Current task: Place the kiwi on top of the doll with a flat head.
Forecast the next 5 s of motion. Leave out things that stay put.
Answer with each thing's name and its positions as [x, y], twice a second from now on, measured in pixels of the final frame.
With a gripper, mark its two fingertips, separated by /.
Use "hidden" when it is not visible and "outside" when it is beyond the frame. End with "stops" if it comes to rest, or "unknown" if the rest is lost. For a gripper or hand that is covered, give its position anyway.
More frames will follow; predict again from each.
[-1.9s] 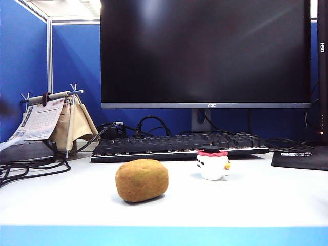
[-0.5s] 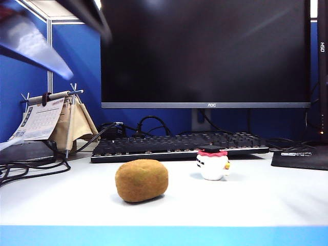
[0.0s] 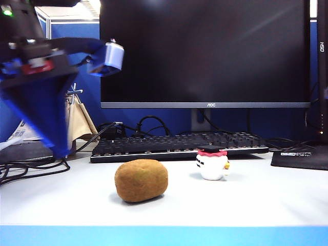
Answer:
brown kiwi: [142, 180] [142, 180] [142, 180] [148, 179] [150, 183] [156, 167] [169, 113] [187, 108] [203, 115] [214, 132] [208, 131]
robot's left gripper: [54, 144]/[65, 154] [128, 126]/[151, 116] [142, 137]/[167, 125] [146, 159]/[170, 149] [143, 194]/[169, 194] [153, 197]/[169, 198] [167, 143]/[183, 140] [184, 107]/[198, 103] [203, 124]/[218, 120] [213, 142]/[229, 140] [207, 142]/[222, 140]
robot's right gripper: [326, 94]/outside [326, 84]/outside [289, 13]/[308, 36] [300, 50]/[320, 67] [306, 40]/[326, 58] [313, 36]/outside [316, 39]/outside [319, 41]/outside stops

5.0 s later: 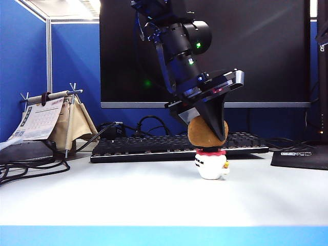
robot's left gripper: [207, 142]/[222, 140] [209, 139]/[223, 137] [207, 141]/[222, 139] [204, 141]/[226, 138] [200, 141]/[232, 137] [190, 101]/[219, 98] [161, 2]/[162, 1] outside [7, 31]/[9, 30] outside/[1, 83] outside
robot's right gripper: [318, 41]/outside [319, 41]/outside [318, 46]/outside [318, 46]/outside [318, 46]/outside [319, 47]/outside outside outside outside outside outside

